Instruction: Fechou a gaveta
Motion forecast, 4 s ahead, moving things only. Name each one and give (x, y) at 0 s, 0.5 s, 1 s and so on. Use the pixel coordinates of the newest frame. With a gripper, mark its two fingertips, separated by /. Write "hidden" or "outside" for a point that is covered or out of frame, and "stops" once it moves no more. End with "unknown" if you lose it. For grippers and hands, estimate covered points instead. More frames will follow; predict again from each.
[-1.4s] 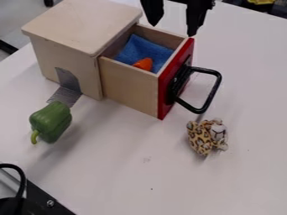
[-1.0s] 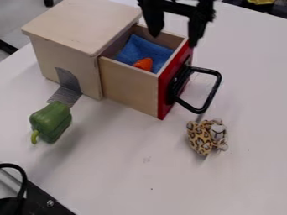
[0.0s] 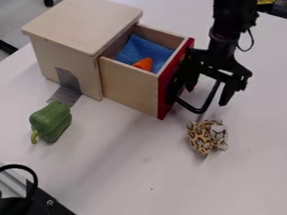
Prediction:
wooden drawer with red front and black handle: (150, 72) (150, 72) (150, 72) (135, 65) (101, 52) (95, 50) stops
black robot gripper: (190, 91)/(222, 105) (197, 98)/(217, 107) (204, 105)/(212, 108) (188, 97)/(195, 99) (152, 84)/(159, 87) (146, 78)/(154, 81) (132, 67)/(155, 78) (151, 59)/(178, 70) (162, 54)/(192, 66)

